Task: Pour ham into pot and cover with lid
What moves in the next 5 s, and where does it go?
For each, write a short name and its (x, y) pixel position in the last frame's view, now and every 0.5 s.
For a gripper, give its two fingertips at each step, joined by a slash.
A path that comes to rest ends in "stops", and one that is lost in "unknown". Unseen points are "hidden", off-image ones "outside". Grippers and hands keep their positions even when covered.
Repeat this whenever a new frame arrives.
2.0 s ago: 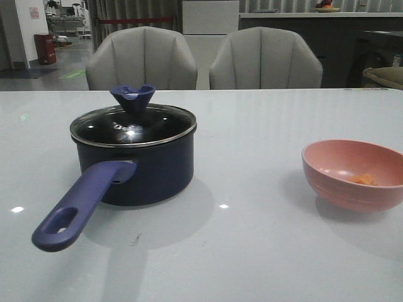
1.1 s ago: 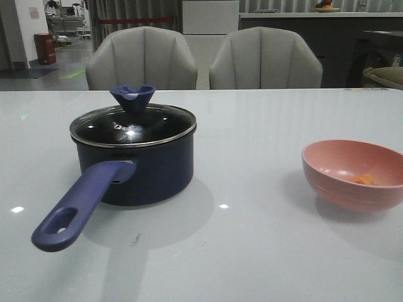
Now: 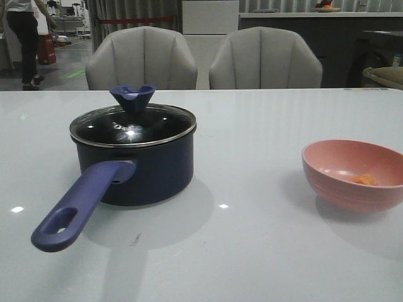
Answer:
glass lid with blue knob: (133, 121) (133, 121) (133, 121) (133, 121) (133, 121) (133, 121) (133, 120) (133, 118) (83, 80) (16, 87) (9, 154)
left gripper: outside outside outside outside (108, 77)/(166, 84) (106, 88)/(165, 95) (105, 100)/(162, 107) (106, 98)/(159, 104) (56, 54)/(111, 66) outside outside

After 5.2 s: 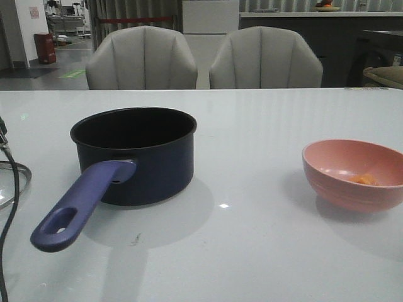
pink bowl: (356, 176) (356, 176) (356, 176) (356, 176) (356, 176) (356, 176) (356, 176) (356, 176) (355, 174) (316, 111) (216, 69)
orange ham slices: (362, 181) (362, 181) (362, 181) (362, 181) (362, 181) (362, 181) (362, 181) (362, 181) (361, 180) (319, 119) (223, 77)
right gripper: outside outside outside outside outside outside outside outside (389, 179)/(402, 185) (349, 113)/(362, 118) (249, 68)/(261, 71)

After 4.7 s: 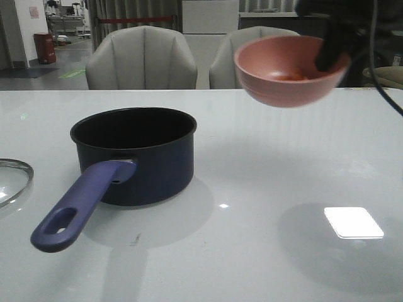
pink bowl: (292, 70) (164, 68) (142, 46) (133, 48) (125, 74) (123, 57) (122, 41) (200, 65) (302, 96) (325, 144) (324, 164)
orange ham slices: (292, 79) (174, 75) (143, 70) (138, 80) (141, 118) hidden hidden hidden hidden hidden hidden
right gripper: (321, 69)/(334, 74) (198, 67)/(210, 69) (173, 41)/(184, 45) (152, 51)/(162, 56) (145, 95)/(155, 98) (135, 68)/(145, 72) (125, 40)/(135, 45) (222, 58)/(235, 63) (326, 94)/(339, 100) (348, 144)/(361, 149) (343, 131)/(377, 134)

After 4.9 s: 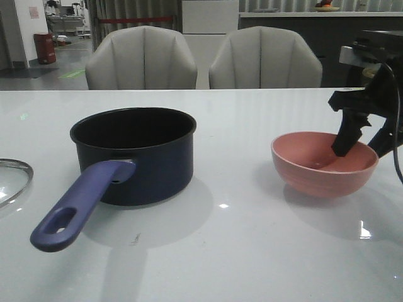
right gripper: (338, 154)/(374, 157) (360, 40)/(390, 43) outside outside outside outside outside outside outside outside outside

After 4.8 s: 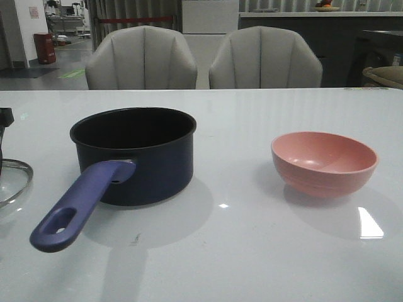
glass lid with blue knob: (13, 181) (13, 170) (13, 158) (57, 137) (111, 114) (138, 103) (135, 109) (132, 115) (132, 122) stops
left gripper: outside outside outside outside (113, 86)/(157, 95) (113, 87)/(157, 96) (111, 92)/(155, 102) (109, 98)/(153, 108) (111, 106)/(156, 116) (110, 81)/(156, 89) (98, 41)/(145, 47)

